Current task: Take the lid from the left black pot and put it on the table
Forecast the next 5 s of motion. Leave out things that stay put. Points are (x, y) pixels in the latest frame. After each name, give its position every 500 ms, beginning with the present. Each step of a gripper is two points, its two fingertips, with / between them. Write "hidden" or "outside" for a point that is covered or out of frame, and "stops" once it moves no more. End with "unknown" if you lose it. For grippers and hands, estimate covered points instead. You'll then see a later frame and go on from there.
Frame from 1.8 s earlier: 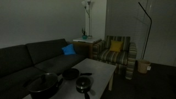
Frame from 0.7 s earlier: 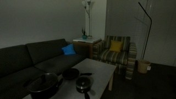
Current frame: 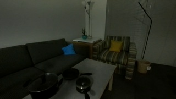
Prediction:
gripper: outside outside outside (8, 18)/(1, 19) (11, 21)/(3, 21) (24, 32)/(12, 32) (37, 40)/(26, 38) (38, 40)/(27, 38) (46, 45)/(35, 43) (51, 48)/(40, 47) (52, 50)/(42, 48)

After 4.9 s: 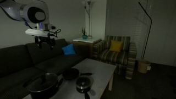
gripper: (52, 50)/(42, 48) (52, 51)/(42, 50) (54, 60)/(44, 59) (51, 67)/(41, 66) (51, 66)/(41, 66) (51, 68)/(41, 68) (49, 74)/(39, 74) (46, 78)/(36, 77) (48, 77)/(37, 78) (47, 79)/(38, 79) (45, 79)/(40, 79)

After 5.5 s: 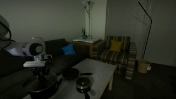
large glass lid with black handle: (42, 82) (43, 81) (44, 81) (47, 81) (50, 82) (49, 88) (48, 94) (48, 98) (54, 98) (63, 98) hidden
gripper: (45, 79)/(41, 79) (45, 79)/(41, 79) (47, 76)/(43, 76) (51, 74)/(47, 75) (52, 78)/(48, 78) (48, 90)/(45, 89) (45, 96)/(41, 95) (44, 98)/(40, 96) outside/(46, 98) outside outside

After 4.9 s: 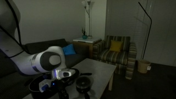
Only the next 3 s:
gripper: outside outside outside outside outside outside outside/(74, 91)

